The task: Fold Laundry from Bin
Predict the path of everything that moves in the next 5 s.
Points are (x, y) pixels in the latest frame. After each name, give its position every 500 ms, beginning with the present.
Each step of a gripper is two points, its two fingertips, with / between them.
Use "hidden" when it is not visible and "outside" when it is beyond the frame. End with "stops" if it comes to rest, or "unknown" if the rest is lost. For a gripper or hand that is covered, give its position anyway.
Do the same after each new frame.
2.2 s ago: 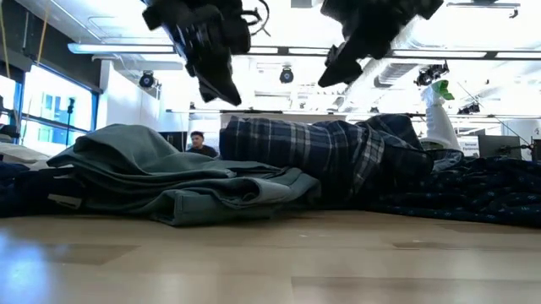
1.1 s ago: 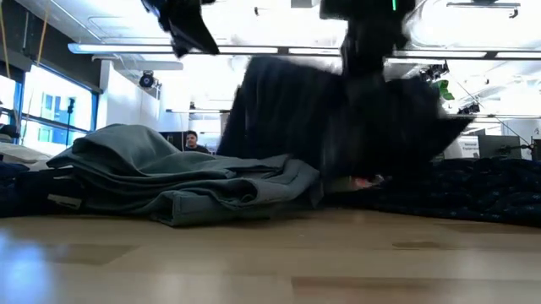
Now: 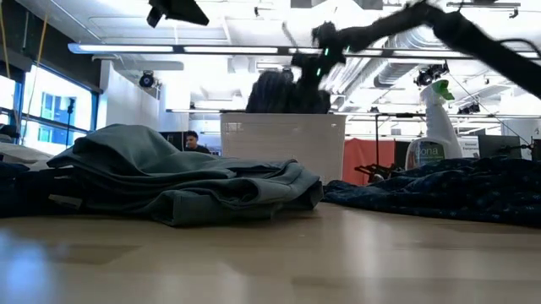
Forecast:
navy floral-print shirt: (456, 191) (456, 191) (456, 191) (456, 191) (456, 191) (456, 191) (456, 191) (453, 191) (448, 191) (445, 191) (437, 183)
robot's left gripper: (209, 25)/(209, 25) (207, 38)/(207, 38) (207, 38)/(207, 38) (203, 43)/(203, 43) (193, 58)/(193, 58) (178, 70)/(178, 70) (170, 74)/(170, 74) (178, 63)/(178, 63) (198, 50)/(198, 50) (204, 65)/(204, 65) (201, 64)/(201, 64)
robot's right gripper: (294, 87)/(294, 87) (281, 140)/(283, 137) (288, 98)/(292, 97) (298, 40)/(303, 45) (280, 50)/(284, 64) (320, 121)/(329, 133) (399, 172)/(411, 171) (362, 155)/(365, 160) (369, 130)/(374, 135) (385, 178)/(391, 177) (380, 174)/(381, 174)

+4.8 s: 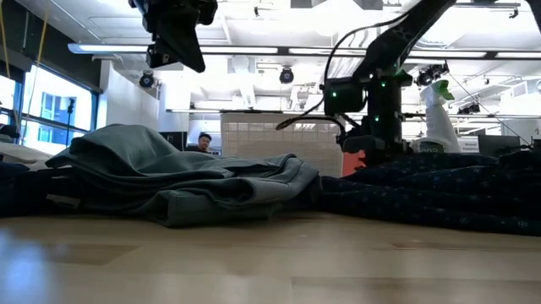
navy floral-print shirt: (445, 192) (425, 170) (406, 148) (387, 127) (351, 149) (330, 159) (330, 159) (348, 150) (365, 141) (382, 126) (399, 111)
robot's left gripper: (203, 72)/(203, 72) (218, 56)/(218, 55) outside outside outside outside outside outside (214, 8)/outside (271, 7)/outside (302, 69)/(308, 53)
robot's right gripper: (383, 198)/(386, 198) (359, 64)/(359, 64) outside outside (265, 10)/(265, 16) outside/(269, 26) (317, 130)/(326, 142) (316, 162)/(316, 162) (349, 1)/(349, 1) outside outside

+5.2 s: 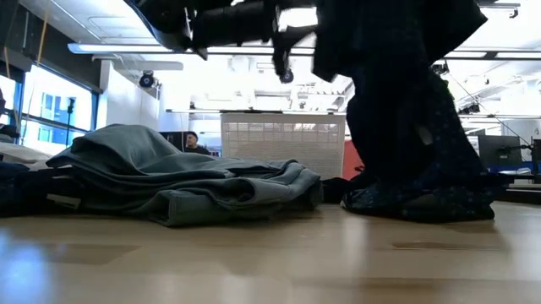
navy floral-print shirt: (406, 105) (373, 113) (299, 157) (286, 149) (299, 134) (312, 119) (348, 120) (389, 125) (392, 139) (369, 160) (359, 169)
robot's left gripper: (331, 19)/(330, 2) outside (164, 88)/(164, 88) (93, 50)/(93, 47) (150, 45)/(151, 38) outside outside outside outside (152, 2)/outside (157, 75)/(163, 69)
robot's right gripper: outside outside (340, 85)/(345, 106) (287, 71)/(299, 95) (253, 126)/(259, 139) outside outside outside outside (242, 23)/(250, 47) (347, 5)/(347, 30)

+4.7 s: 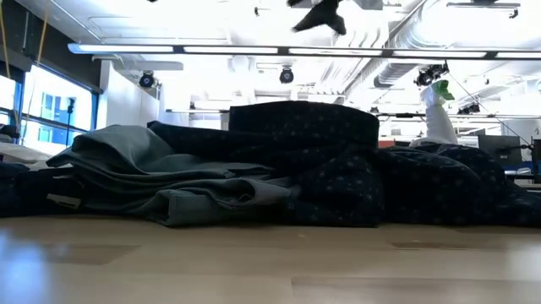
navy floral-print shirt: (359, 169) (359, 169) (353, 160) (339, 149) (331, 152) (324, 138) (321, 106) (326, 106) (320, 151) (303, 205) (298, 223)
robot's left gripper: (158, 4)/outside (166, 114)/(174, 110) (203, 142)/(205, 138) outside (215, 31)/(215, 31) (216, 25)/(216, 25) outside outside outside (205, 92)/(205, 92) (218, 102)/(218, 102)
robot's right gripper: (287, 5)/(293, 28) (367, 18)/(370, 48) outside/(372, 21) (388, 17)/(387, 45) (368, 148)/(365, 154) (313, 139)/(314, 140) outside outside outside (363, 84)/(363, 85) (364, 102)/(374, 104)

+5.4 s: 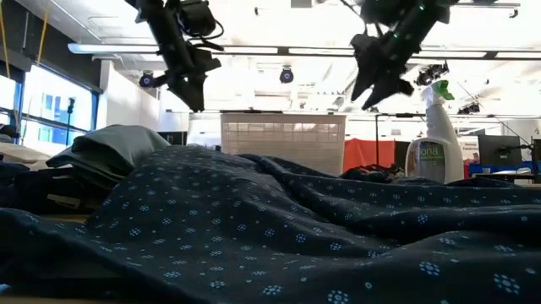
navy floral-print shirt: (296, 230) (296, 230) (302, 222) (309, 215) (303, 224) (296, 230) (296, 230) (293, 228) (297, 226) (300, 225) (321, 223)
gray-green garment: (179, 177) (179, 177) (179, 177) (179, 177) (179, 177) (179, 177) (177, 177) (164, 174) (113, 104) (67, 92) (54, 121)
robot's left gripper: (198, 112)/(202, 111) (200, 84)/(205, 78) (186, 70)/(191, 63) (171, 61)/(177, 57) (171, 62)/(176, 58) (115, 94)/(123, 86) (134, 152)/(160, 140) (150, 194)/(154, 193) (107, 12)/(107, 12) outside outside
robot's right gripper: (353, 101)/(363, 109) (372, 166)/(381, 169) (369, 172)/(370, 173) (363, 88)/(363, 88) (381, 84)/(388, 81) (362, 106)/(372, 110) (345, 96)/(356, 106) (346, 96)/(356, 106) (352, 102)/(361, 111) stops

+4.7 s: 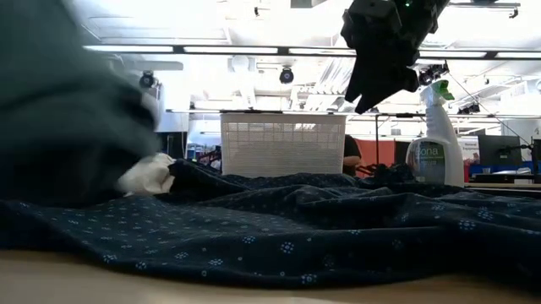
navy floral-print shirt: (300, 225) (335, 222) (370, 218) (398, 214) (400, 214) (402, 214) (402, 214) (402, 214) (366, 197) (332, 203) (323, 208)
gray-green garment: (55, 114) (53, 126) (52, 138) (51, 148) stops
robot's left gripper: outside outside outside (179, 79)/(187, 73) (193, 183)/(205, 176) (293, 83)/(293, 82) (220, 150)/(224, 143) (250, 190)/(252, 187) (231, 71)/(231, 71) (219, 68)/(219, 68) (191, 91)/(191, 91)
robot's right gripper: (349, 103)/(358, 112) (357, 106)/(363, 119) (441, 222)/(450, 224) (487, 152)/(492, 153) (385, 110)/(400, 122) (339, 79)/(353, 96) (345, 96)/(359, 110) (339, 86)/(353, 102) (326, 80)/(334, 103) (247, 104)/(249, 136) (167, 133)/(185, 151)

